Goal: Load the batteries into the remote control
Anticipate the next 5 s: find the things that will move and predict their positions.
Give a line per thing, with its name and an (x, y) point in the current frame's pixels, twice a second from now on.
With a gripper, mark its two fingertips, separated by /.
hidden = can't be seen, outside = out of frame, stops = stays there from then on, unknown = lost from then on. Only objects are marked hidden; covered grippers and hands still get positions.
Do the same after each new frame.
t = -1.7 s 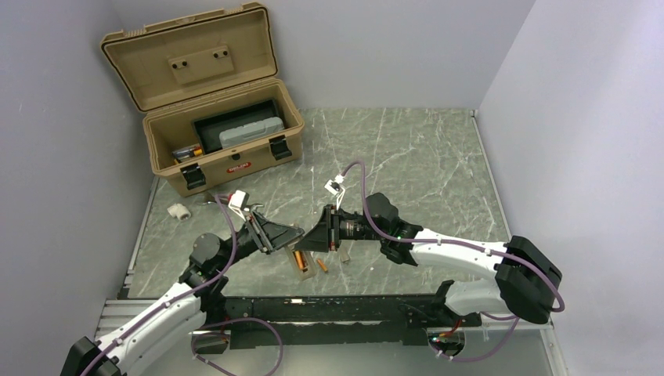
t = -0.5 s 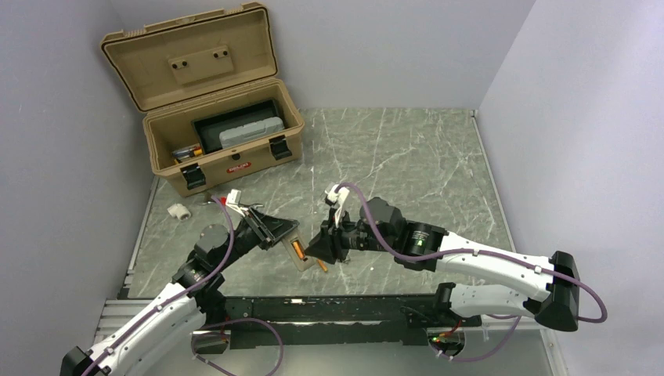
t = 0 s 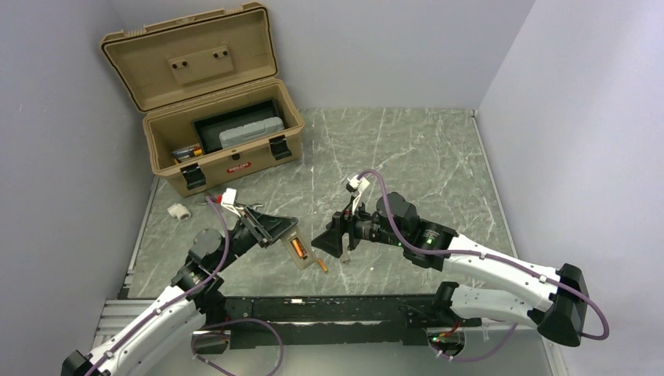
grey remote control: (295, 243) (295, 243) (289, 236) (286, 236) (285, 238) hidden hidden hidden (280, 239) stops
robot's left gripper: (295, 220)/(296, 218) (294, 221)/(295, 219) (286, 217)/(289, 214) (283, 218)/(286, 215) (281, 220)/(285, 216) (277, 219)/(282, 215) (274, 219)/(279, 215) (274, 219)/(280, 216) (275, 220)/(281, 217) stops
robot's right gripper: (312, 242)/(326, 227) (310, 238)/(321, 224) (290, 248)/(301, 234) (282, 249)/(293, 235) (282, 247)/(292, 234) (277, 251)/(288, 235) (277, 252)/(289, 235) (276, 252)/(285, 238) (277, 251)/(285, 240) (279, 250)/(284, 242) (277, 252)/(287, 237)

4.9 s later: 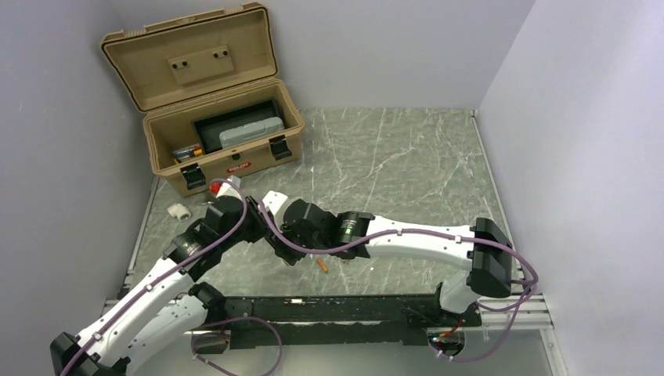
grey remote control: (280, 242) (285, 246) (290, 249) (294, 253) (294, 255) (295, 254) (296, 251) (296, 249) stops
robot's left gripper: (276, 223)/(281, 219) (281, 231)/(286, 228) (296, 228)/(297, 229) (299, 228)/(298, 230) (298, 230)/(297, 232) (300, 230)/(299, 233) (302, 226)/(301, 229) (302, 223)/(301, 225) (302, 223)/(302, 225) (301, 222)/(301, 225) (296, 220)/(297, 222)
robot's right gripper: (277, 253)/(286, 239) (291, 238)/(303, 222) (311, 259)/(314, 248) (316, 266)/(316, 261) (317, 255)/(321, 225) (310, 260)/(311, 239) (304, 258)/(306, 244) (302, 259)/(304, 247) (300, 258)/(302, 250) (299, 259)/(299, 255) (296, 257)/(297, 253)

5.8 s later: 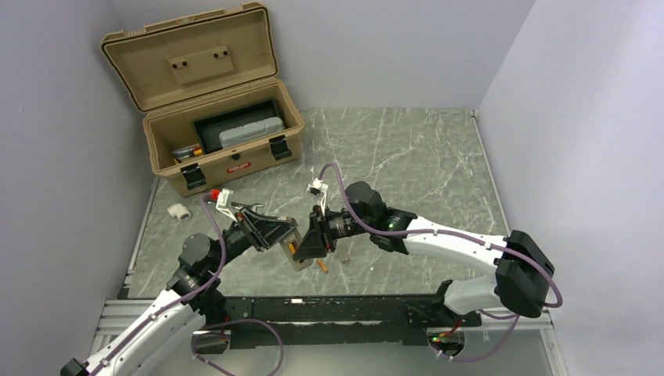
grey remote control: (292, 244) (292, 244) (292, 248) (291, 253) (282, 256) (275, 259) stops
orange battery: (295, 251) (295, 251) (295, 255) (294, 261) (286, 263) (280, 265) stops
robot's left gripper: (294, 220)/(295, 221) (293, 219)/(295, 220) (292, 222)/(293, 223) (294, 229)/(294, 232) (279, 227)/(282, 226) (269, 241)/(273, 239) (268, 241)/(272, 239) (267, 242)/(271, 241) (266, 242)/(271, 240) (268, 239)/(272, 237) (269, 237)/(273, 235)
robot's right gripper: (293, 255)/(296, 251) (293, 254)/(295, 250) (294, 253)/(299, 235) (310, 232)/(320, 217) (321, 244)/(333, 236) (319, 262)/(327, 257) (319, 266)/(323, 263) (318, 267)/(320, 266) (318, 253)/(318, 252) (314, 247)/(314, 246) (317, 261)/(317, 260)

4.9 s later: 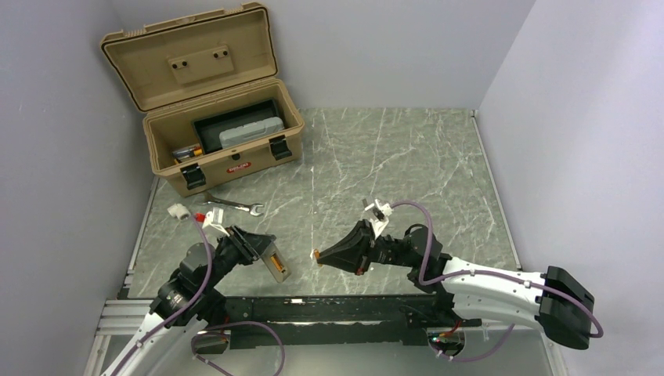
orange battery: (317, 258) (317, 272) (318, 269) (319, 252) hidden hidden hidden (310, 242) (289, 241) (283, 251) (283, 253)
robot's left gripper: (269, 237)/(273, 235) (270, 236)/(274, 235) (271, 234)/(275, 233) (270, 235)/(274, 234) (269, 235)/(273, 234) (268, 237)/(272, 235) (268, 237)/(272, 235) (270, 230)/(274, 229) (275, 226)/(277, 225) stops
robot's right gripper: (317, 257)/(317, 257) (316, 274)/(316, 274) (312, 255)/(312, 255) (329, 264)/(330, 264) (323, 265)/(331, 258) (322, 260)/(326, 257) (325, 257)/(326, 257) (303, 229)/(303, 228) (279, 229)/(280, 229) (275, 244)/(275, 244) (274, 246)/(274, 245)

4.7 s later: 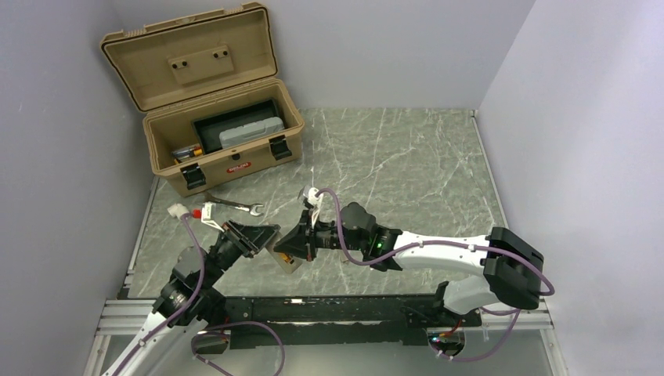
grey remote control: (279, 250) (279, 250) (280, 251) (280, 251) (280, 251) (280, 251) (280, 251) (280, 251) (283, 254) (288, 260) (290, 262)
orange battery: (283, 257) (283, 257) (284, 257) (284, 257) (284, 257) (284, 258) (284, 257) (284, 256) (286, 260) (290, 265) (292, 269)
orange battery: (283, 253) (283, 252) (284, 251) (284, 251) (285, 253) (286, 255) (286, 254) (285, 253) (289, 257) (293, 262) (296, 266)
robot's left gripper: (276, 226)/(278, 225) (276, 226)/(278, 225) (277, 227)/(278, 226) (277, 227)/(278, 226) (277, 227)/(278, 226) (277, 227)/(278, 226) (277, 228)/(279, 227) (276, 227)/(278, 226) (280, 230)/(282, 229) (290, 233)/(291, 233) (296, 236)/(297, 237)
robot's right gripper: (274, 247)/(275, 246) (275, 244)/(275, 243) (277, 241)/(278, 241) (278, 241)/(278, 240) (278, 242)/(278, 241) (280, 245)/(280, 245) (280, 248)/(281, 245) (279, 249)/(283, 237) (290, 243)/(294, 226) (305, 271)/(301, 250) (305, 277)/(300, 262)

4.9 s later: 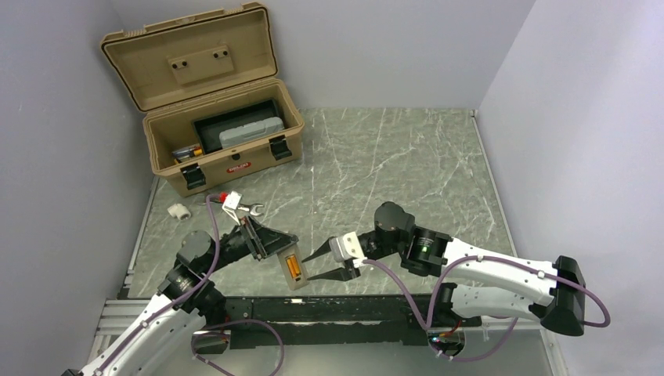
robot's right gripper: (307, 278)/(302, 263) (297, 277)/(292, 264) (295, 271)/(290, 258) (295, 267)/(291, 255) (292, 267)/(289, 258) (292, 264)/(290, 260) (292, 266)/(291, 264) (295, 268)/(294, 266) stops

